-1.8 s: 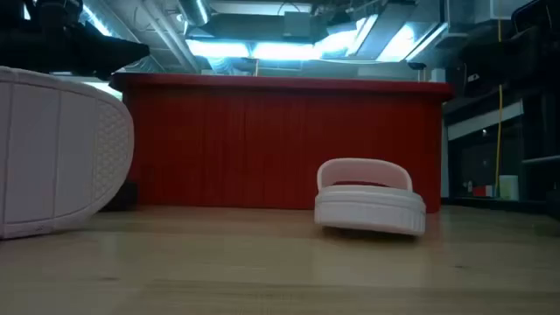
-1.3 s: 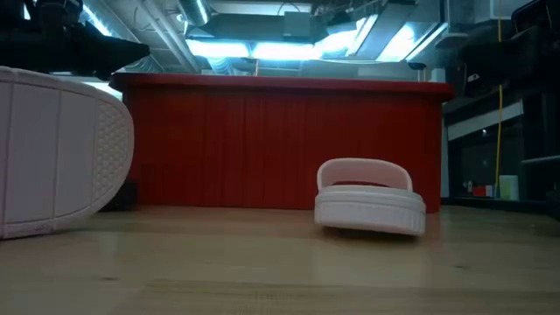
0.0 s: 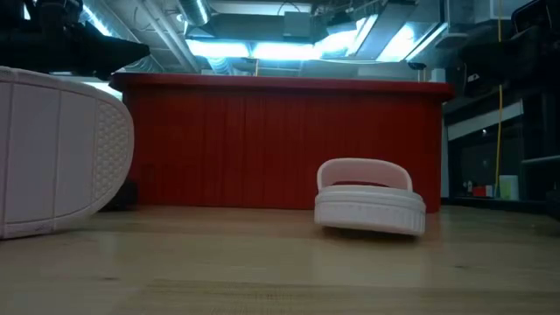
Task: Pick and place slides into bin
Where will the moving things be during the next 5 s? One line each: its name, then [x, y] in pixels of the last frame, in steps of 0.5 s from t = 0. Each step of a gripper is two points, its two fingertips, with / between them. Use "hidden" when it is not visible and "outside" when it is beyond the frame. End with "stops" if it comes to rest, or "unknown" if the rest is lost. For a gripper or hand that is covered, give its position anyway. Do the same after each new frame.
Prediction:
robot's left gripper: [150, 51]/[150, 51] [150, 51]/[150, 51] [150, 52]/[150, 51] [150, 51]/[150, 51] [150, 52]/[150, 51] [150, 51]/[150, 51] [150, 51]/[150, 51] [150, 51]/[150, 51] [144, 44]/[144, 44] [138, 26]/[138, 26] [148, 27]/[148, 27]
robot's right gripper: [458, 48]/[457, 49] [458, 48]/[457, 49] [458, 48]/[457, 49] [458, 48]/[457, 48] [458, 48]/[457, 48] [459, 52]/[458, 52] [459, 52]/[458, 52] [458, 51]/[458, 52] [457, 52]/[457, 52] [455, 40]/[455, 40] [445, 30]/[445, 30]

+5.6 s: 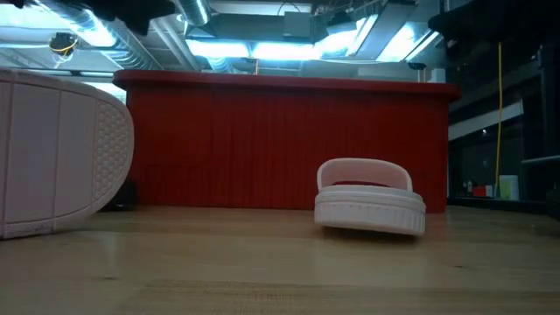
robot's left gripper: [175, 8]/[175, 8] outside outside [183, 9]/[180, 8] [183, 10]/[180, 8] [183, 10]/[180, 8] [181, 7]/[177, 5] [174, 28]/[171, 28] [170, 26]/[170, 26] [163, 8]/[163, 8] outside
robot's right gripper: [426, 16]/[426, 16] [413, 0]/[412, 0] outside outside outside outside outside outside [408, 6]/[406, 7] [407, 4]/[407, 4] outside

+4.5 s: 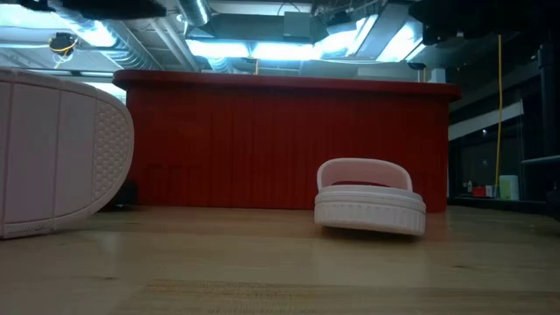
robot's left gripper: [163, 8]/[163, 8] outside outside outside outside outside outside outside outside outside outside
robot's right gripper: [407, 4]/[407, 4] outside outside outside outside outside outside outside [391, 19]/[391, 19] [376, 77]/[375, 77] [355, 119]/[353, 120]

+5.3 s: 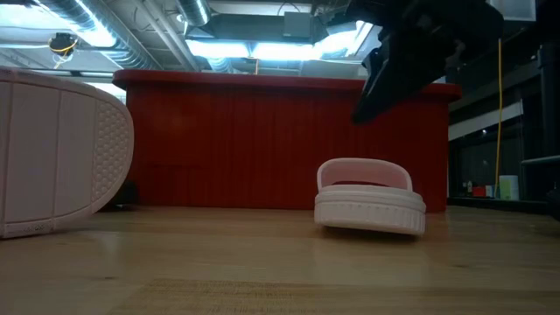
pink slide sandal: [369, 198] [368, 198] [368, 197] [379, 197] [399, 195] [378, 77] [355, 23] [341, 11] [338, 26] [342, 35] [348, 47]
robot's left gripper: outside outside outside outside outside outside outside outside outside [228, 37]/[228, 37] [232, 61]/[232, 61]
robot's right gripper: [356, 118]/[350, 120] [352, 164]/[349, 158] [359, 173]/[357, 165] [367, 176]/[366, 170] [373, 173]/[373, 172] [345, 57]/[345, 57] outside outside [331, 20]/[331, 20] [340, 33]/[340, 33] [342, 41]/[342, 40]

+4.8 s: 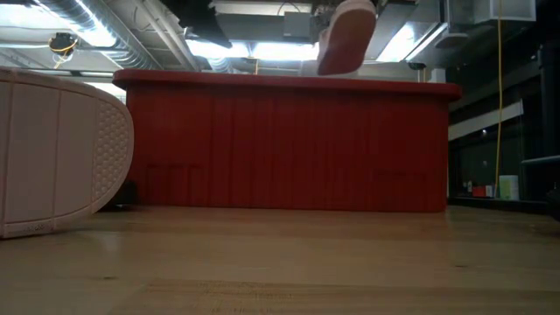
pink slide sandal: [347, 37] [351, 61] hidden hidden hidden hidden hidden hidden hidden hidden hidden
robot's left gripper: [230, 49]/[230, 49] [231, 67]/[231, 67] [225, 71]/[225, 71] [222, 72]/[222, 72] stops
robot's right gripper: [343, 35]/[343, 35] [344, 62]/[344, 61] [352, 100]/[352, 100] [354, 113]/[354, 113] [353, 115]/[353, 115] [352, 124]/[352, 124] [353, 143]/[353, 143] [354, 152]/[354, 151] [355, 158]/[355, 158] [358, 161]/[358, 161] [361, 163]/[361, 162]

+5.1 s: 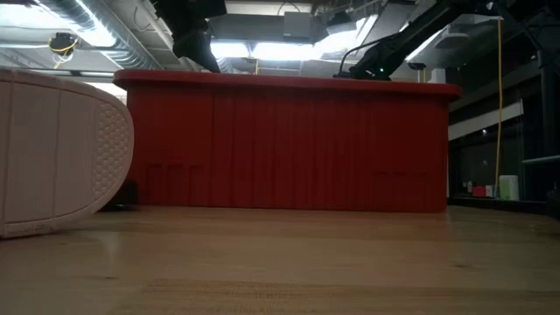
robot's left gripper: [218, 73]/[218, 73] [218, 73]/[218, 73] [218, 74]/[218, 74] [218, 73]/[218, 74] [217, 74]/[217, 74] [217, 74]/[217, 74] [215, 76]/[215, 76] [216, 73]/[216, 73] [229, 41]/[229, 41] [224, 9]/[224, 8] outside
robot's right gripper: [361, 163]/[361, 162] [361, 164]/[361, 161] [363, 165]/[362, 161] [360, 163]/[359, 159] [354, 150]/[353, 147] [344, 132]/[346, 129] [339, 113]/[342, 111] [347, 93]/[347, 93] [341, 36]/[341, 37] [355, 27]/[355, 27] outside

